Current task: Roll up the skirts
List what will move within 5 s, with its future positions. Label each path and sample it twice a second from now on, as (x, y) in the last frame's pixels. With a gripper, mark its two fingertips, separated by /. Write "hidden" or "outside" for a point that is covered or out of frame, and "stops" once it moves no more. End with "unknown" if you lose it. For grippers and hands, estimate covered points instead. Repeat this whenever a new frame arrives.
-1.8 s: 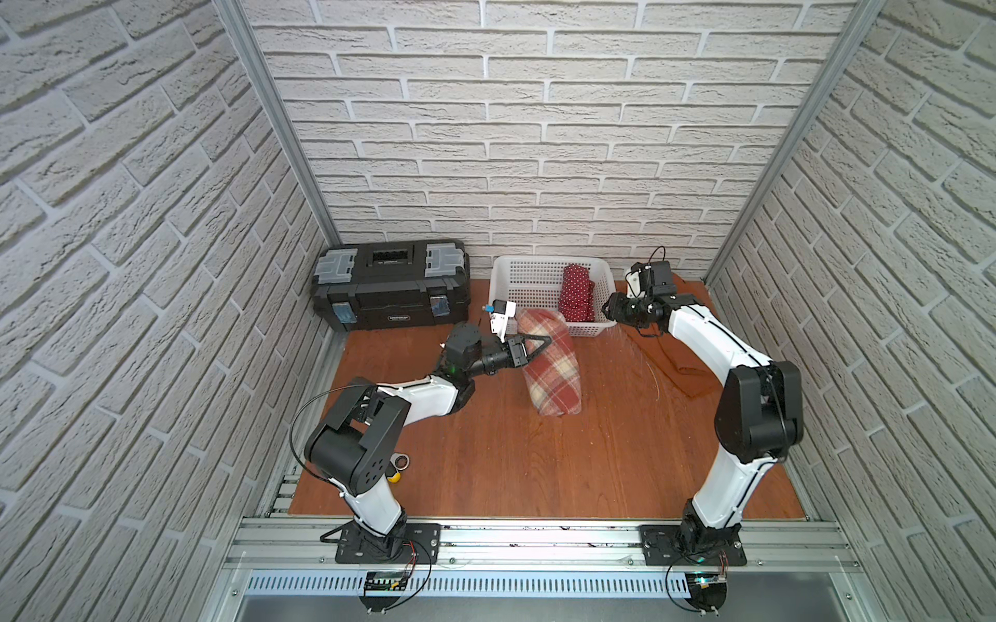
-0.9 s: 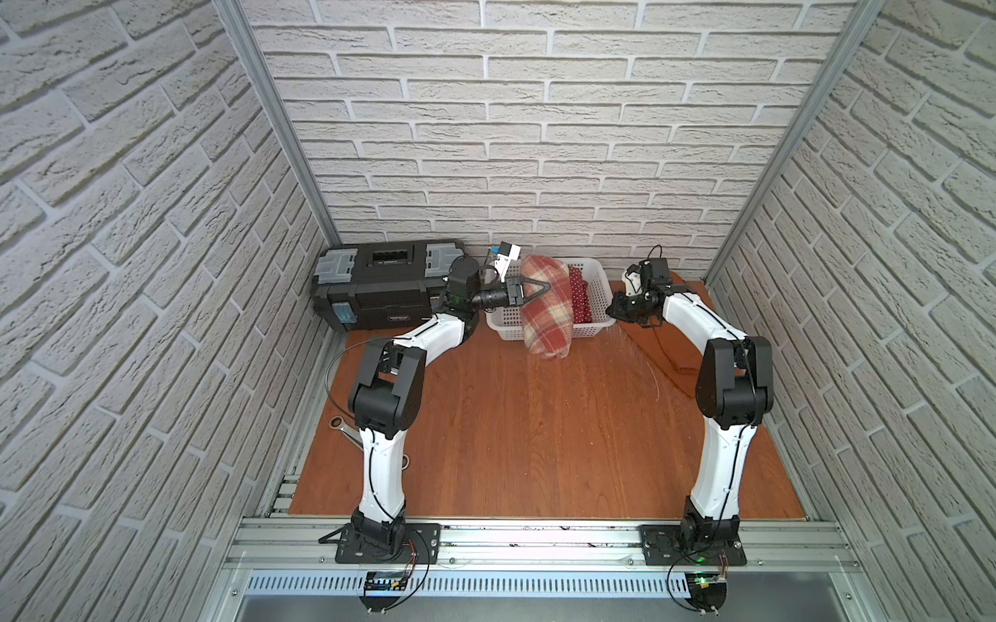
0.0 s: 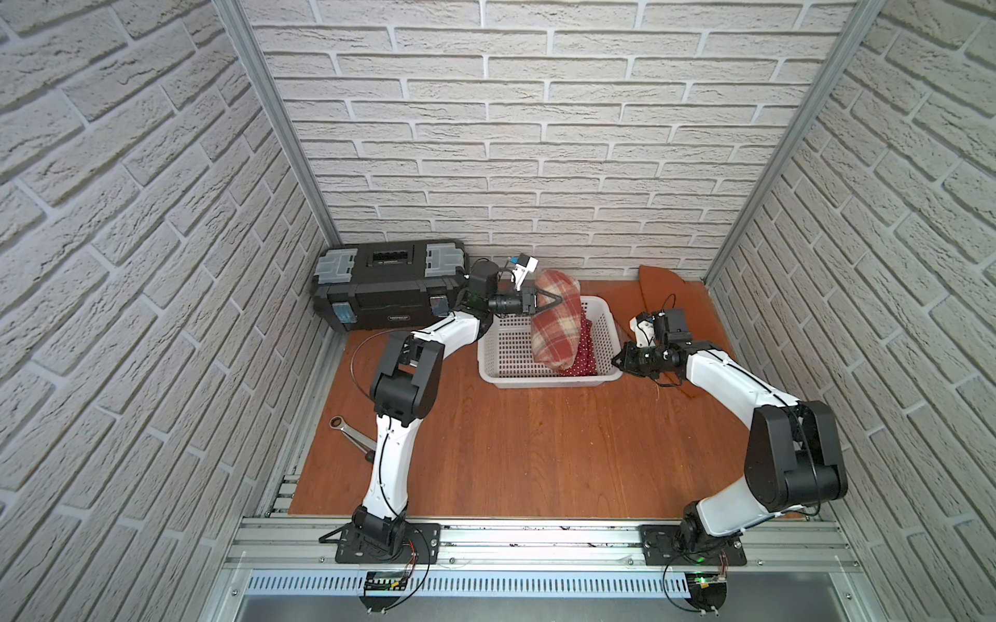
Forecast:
red plaid skirt: (556, 319) (549, 341) (552, 345) (550, 344) (546, 347) (542, 349) (546, 330) (537, 292) (532, 283) stops
white plastic basket: (551, 342) (546, 344) (546, 344) (546, 344) (546, 345) (546, 348) (546, 329) (537, 294) (532, 283) stops
red polka-dot skirt: (580, 344) (577, 344) (577, 344) (579, 344) (578, 346) (576, 348) (575, 332) (566, 295) (562, 283) stops
robot's left gripper: (560, 302)/(562, 301) (549, 336)/(553, 336) (549, 337)/(555, 340) (542, 334)/(554, 338) (520, 334)/(550, 343) (515, 315)/(548, 326) (495, 348)/(534, 361) (483, 363)/(521, 373) (487, 364)/(524, 373) (483, 372)/(519, 380) (494, 389)/(528, 394)
robot's right gripper: (612, 362)/(616, 363) (609, 361)/(612, 362) (609, 362)/(612, 363) (608, 361)/(612, 363) (606, 367)/(612, 369) (607, 368)/(611, 369) (613, 362)/(617, 364) (591, 314)/(595, 316) (582, 297)/(593, 301) (651, 315)/(675, 321) (667, 375)/(691, 383)

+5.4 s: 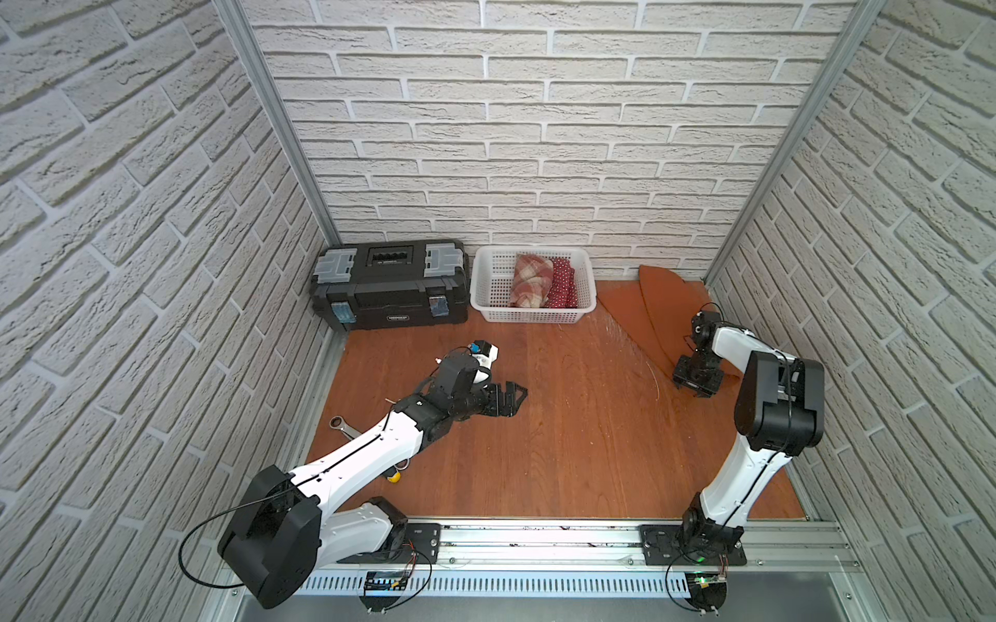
orange skirt: (669, 330) (668, 334) (635, 398) (583, 401) (562, 402) stops
robot's left gripper: (495, 390)/(526, 393) (496, 387)/(527, 389) (481, 400)/(512, 397) (440, 407)/(471, 398) (450, 403)/(475, 388) (489, 383)/(504, 378) (497, 386)/(507, 384) (504, 385)/(504, 385) (489, 378)/(509, 374) (502, 381)/(502, 381) (507, 382)/(508, 382)
robot's right gripper: (680, 387)/(696, 395) (669, 402)/(670, 403) (556, 438)/(558, 439) (466, 395)/(480, 397) (563, 359)/(580, 363) (636, 381)/(654, 387) (636, 399)/(651, 405) (639, 399)/(640, 399) (640, 398)/(641, 398) (640, 400)/(641, 400) (640, 411)/(641, 412)

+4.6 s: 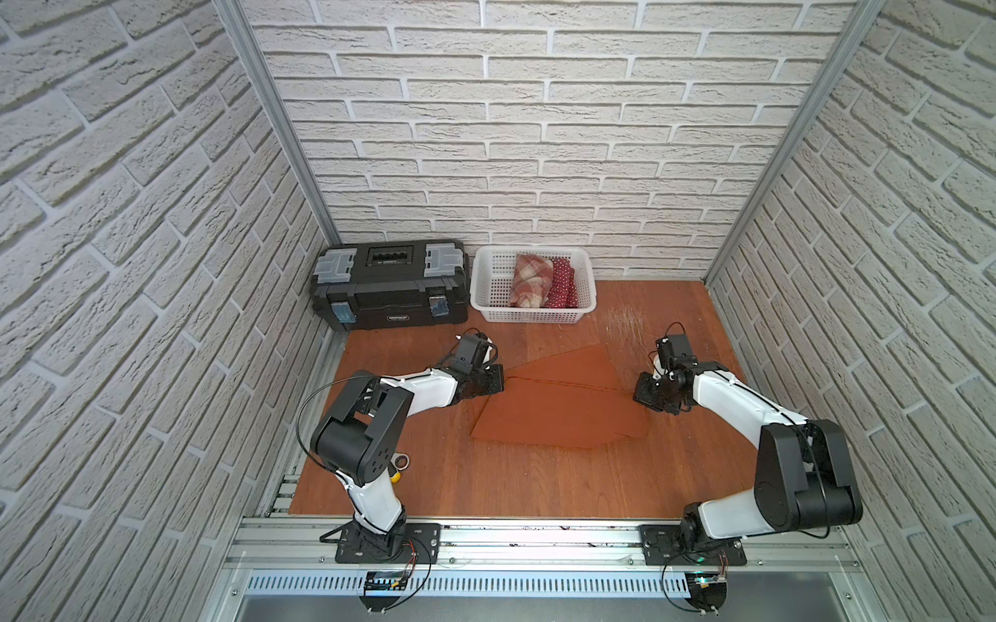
orange skirt: (562, 401) (565, 407) (555, 428) (550, 440) (552, 441) (554, 442) (559, 423) (566, 398) (565, 401) (557, 414) (556, 423)
robot's left gripper: (502, 381)/(503, 381) (505, 399)/(506, 399) (491, 462)/(492, 463) (467, 440)/(486, 441) (429, 428)/(457, 411) (458, 413)/(468, 407) (483, 379)/(484, 378) (489, 352)/(490, 351) stops
robot's right gripper: (640, 399)/(641, 400) (640, 427)/(641, 428) (637, 473)/(642, 475) (633, 470)/(640, 474) (585, 388)/(605, 391) (578, 374)/(591, 373) (604, 366)/(605, 366) (610, 362)/(617, 363) (526, 388)/(526, 388) (519, 436)/(520, 436) (507, 495)/(508, 494)

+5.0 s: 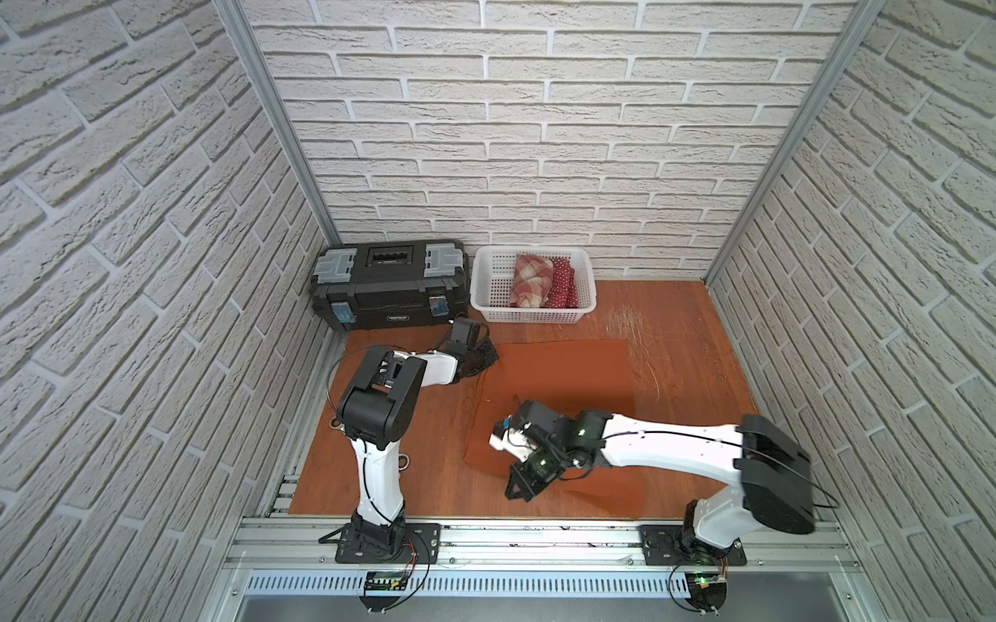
orange skirt: (556, 423) (552, 420) (547, 421) (549, 416) (555, 408) (558, 403) (557, 403) (557, 403) (557, 403) (551, 406) (549, 407)
robot's left gripper: (493, 355)/(494, 354) (486, 354)/(487, 353) (477, 349)/(483, 345) (490, 375)/(499, 371) (510, 400)/(511, 400) (480, 375)/(506, 368) (441, 418)/(455, 409) (460, 467)/(482, 453) (476, 448)/(479, 447) (467, 443)/(469, 442) (467, 446)/(469, 444)
robot's right gripper: (507, 495)/(508, 494) (545, 480)/(546, 480) (555, 480)/(556, 480) (593, 430)/(593, 430) (601, 405)/(602, 405) (606, 394)/(614, 395) (627, 429)/(652, 435) (637, 473)/(660, 487) (635, 473)/(656, 486) (628, 480)/(638, 487) (626, 488)/(644, 499)

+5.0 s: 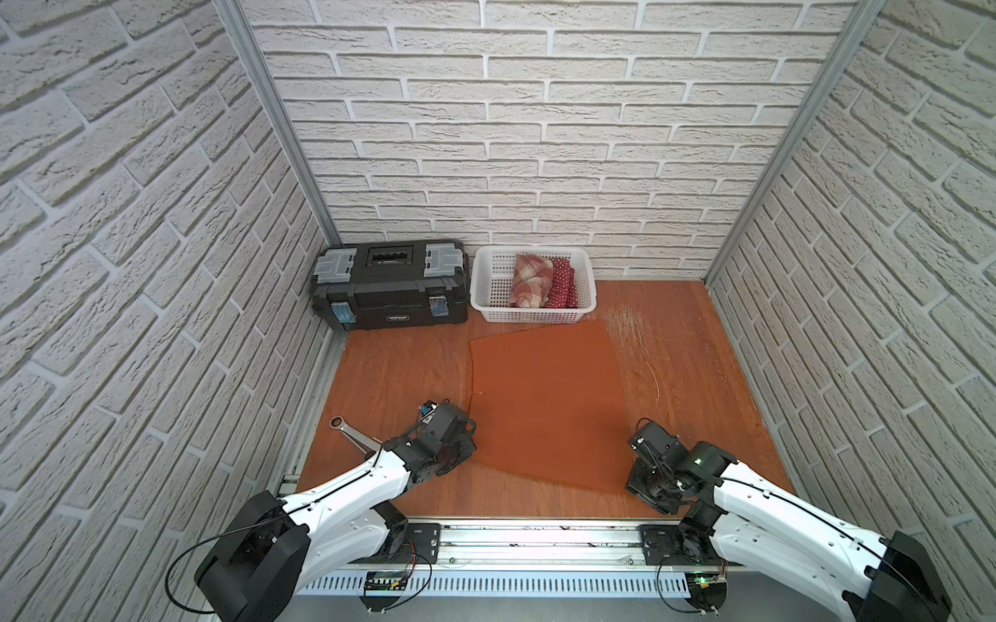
orange skirt: (549, 407) (549, 407) (549, 407) (549, 405) (548, 394) (545, 374) (546, 365) stops
robot's left gripper: (467, 446)/(469, 444) (469, 446)/(470, 445) (469, 446)/(471, 445) (470, 445)/(472, 444) (476, 424)/(478, 422) (478, 372)/(479, 370) (480, 341)/(481, 340) (479, 331)/(481, 330) (466, 327)/(479, 313) (476, 318)/(483, 312) (462, 343)/(463, 343)
robot's right gripper: (626, 488)/(644, 499) (631, 497)/(642, 504) (630, 496)/(633, 497) (634, 486)/(635, 487) (627, 450)/(628, 451) (614, 374)/(615, 374) (615, 351)/(616, 351) (610, 339)/(611, 340) (613, 332)/(619, 337) (575, 343)/(575, 343) (518, 361)/(518, 361)

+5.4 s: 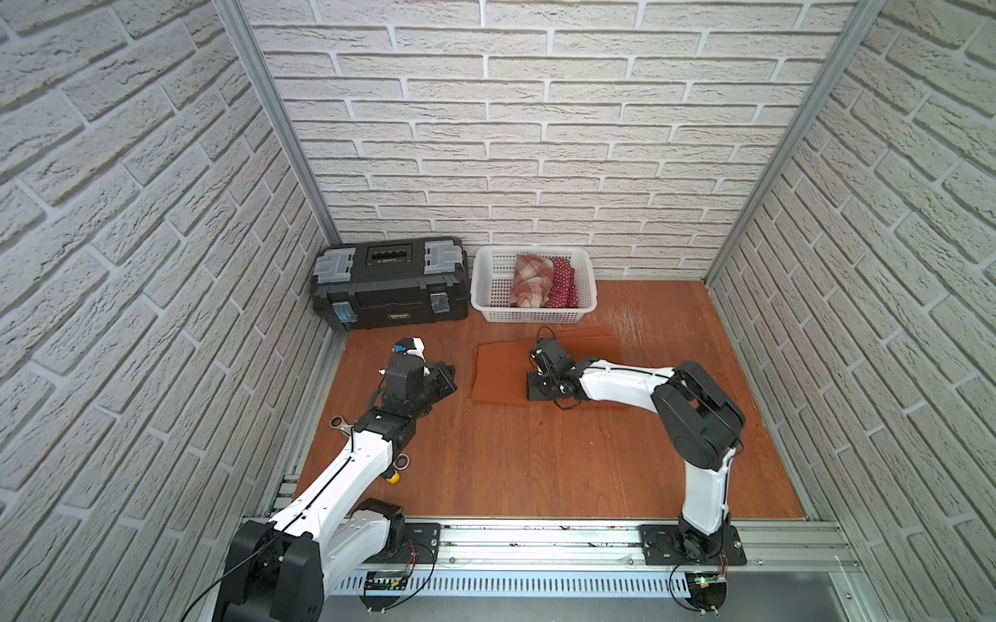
orange skirt: (548, 372) (570, 415) stops
robot's left gripper: (453, 370)/(454, 369) (495, 398)/(496, 398) (491, 421)/(507, 421) (500, 421)/(507, 422) (506, 420)/(507, 420) (494, 420)/(508, 422) (498, 434)/(498, 434) (497, 433)/(497, 433) (477, 443)/(496, 445) (484, 429)/(499, 431) (505, 432)/(510, 432)
robot's right gripper: (531, 390)/(532, 390) (596, 432)/(598, 432) (593, 347)/(615, 350) (598, 344)/(609, 347) (601, 346)/(601, 346) (603, 341)/(603, 341) (600, 341)/(600, 342) (599, 342)/(600, 343) (581, 342)/(591, 344) (620, 393)/(620, 393) (617, 394)/(617, 394)

